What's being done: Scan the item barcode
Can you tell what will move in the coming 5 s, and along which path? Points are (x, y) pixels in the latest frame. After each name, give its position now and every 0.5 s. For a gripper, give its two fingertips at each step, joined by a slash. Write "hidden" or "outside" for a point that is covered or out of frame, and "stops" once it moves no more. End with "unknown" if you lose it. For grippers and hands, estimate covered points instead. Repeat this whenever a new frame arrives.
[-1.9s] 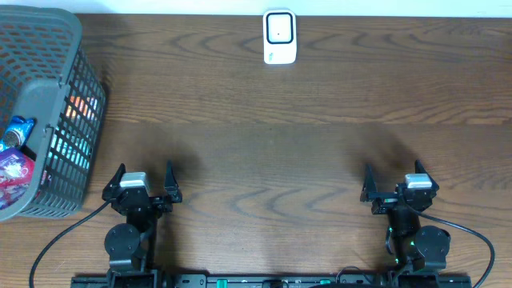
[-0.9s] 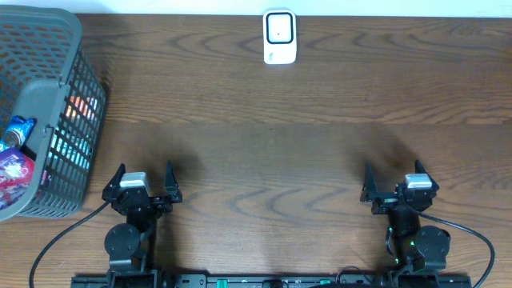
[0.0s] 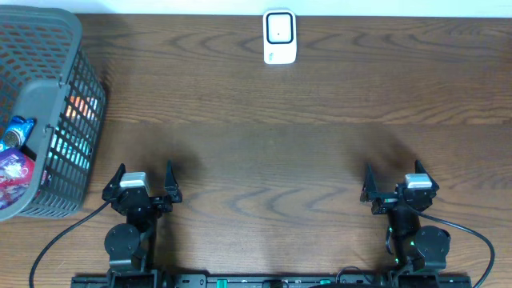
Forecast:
red and purple packet: (8, 178) (8, 178) (8, 178) (8, 178) (8, 178) (8, 178) (8, 178) (8, 178) (8, 178) (10, 161) (12, 144)
left gripper: (122, 164)/(169, 162) (137, 160)/(183, 162) (165, 156)/(208, 184) (144, 96)/(196, 122) (28, 20)/(65, 37) outside outside (0, 152)/(14, 149) (2, 162)/(14, 158) (1, 151)/(10, 151) (0, 141)/(6, 144)

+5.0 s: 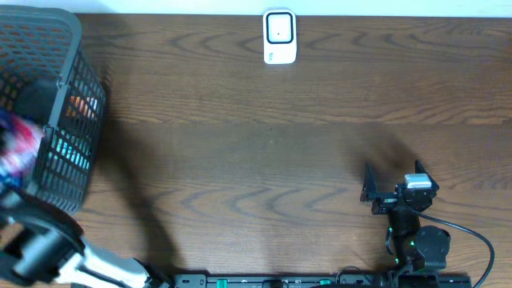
red and purple packet: (12, 144) (3, 8) (231, 46) (279, 130) stops
teal wipes pack: (70, 150) (70, 150) (70, 150) (70, 150) (70, 150) (70, 150) (70, 150) (69, 150) (68, 149) (41, 118) (56, 56)
left gripper: (0, 141)/(6, 144) outside (213, 40)/(216, 51) (266, 110)/(277, 110) (105, 51)/(127, 55) (9, 41)/(36, 43) (11, 102)/(33, 93) (39, 140)/(53, 125) (44, 141)/(53, 131) (20, 115)/(26, 110) (33, 56)/(40, 52)

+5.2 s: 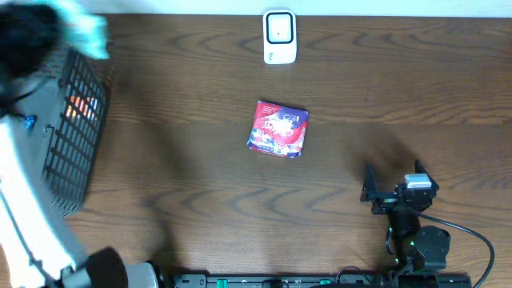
red and purple packet: (278, 129) (278, 129) (278, 129) (278, 129) (278, 129) (278, 129) (279, 128) (281, 120) (280, 98) (292, 117) (292, 117)
teal wipes pack: (78, 28) (210, 98) (232, 127) (218, 115) hidden hidden hidden (207, 97) stops
left gripper: (54, 28)/(61, 24) (203, 88)/(213, 83) (230, 117)/(239, 114) (217, 107)/(226, 105) (219, 106)/(231, 101) (243, 122)/(258, 110) (259, 124)/(265, 111) (261, 117)/(265, 109) (261, 100)/(261, 91) (264, 109)/(268, 101) (211, 89)/(228, 84)

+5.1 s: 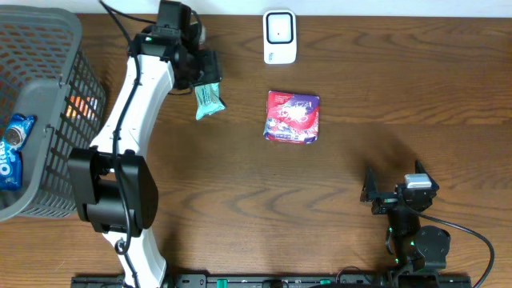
teal wipes pack: (207, 97) (209, 99) (211, 104) (213, 107) (213, 107) (219, 114) (229, 124) (233, 126) stops
left gripper: (200, 85)/(220, 80) (204, 99)/(220, 96) (218, 109)/(230, 106) (220, 109)/(233, 104) (201, 95)/(214, 90) (201, 108)/(210, 106) (217, 114)/(226, 111) (185, 74)/(195, 67) (99, 57)/(111, 46) (23, 74)/(37, 61) (50, 102)/(62, 83)

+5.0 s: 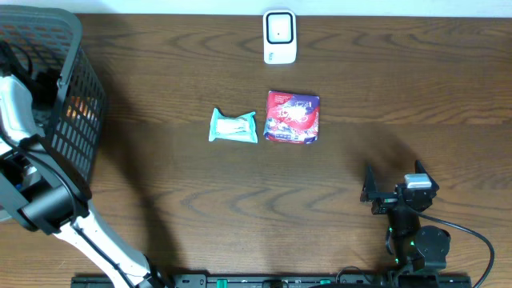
small orange and white pack: (81, 107) (80, 108) hidden hidden (106, 32) (266, 53) (332, 110) (344, 118) (358, 118) stops
left gripper: (50, 102)/(62, 83) (64, 114)/(70, 97) (61, 110)/(66, 95) (37, 82)/(45, 68) (97, 44)/(105, 30) (256, 63)/(264, 48) (325, 117)/(339, 104) (234, 82)/(254, 72) (122, 36)/(142, 26) (24, 102)/(43, 95) (16, 126)/(39, 119)

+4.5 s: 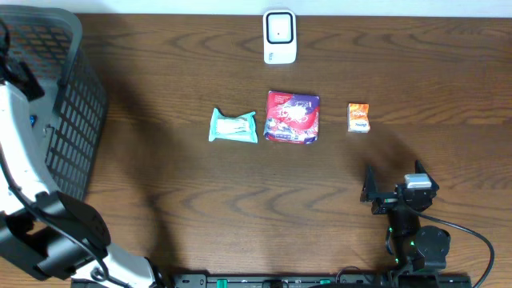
blue Oreo pack: (13, 151) (13, 151) (13, 151) (13, 151) (10, 124) (50, 68) (172, 67) (194, 101) (203, 115) stops
left gripper: (24, 101)/(43, 94) (16, 124)/(39, 117) (11, 141)/(34, 135) (11, 142)/(26, 139) (7, 117)/(19, 113) (45, 67)/(54, 61) (165, 69)/(180, 63) (190, 96)/(205, 92) (194, 103)/(214, 101) stops

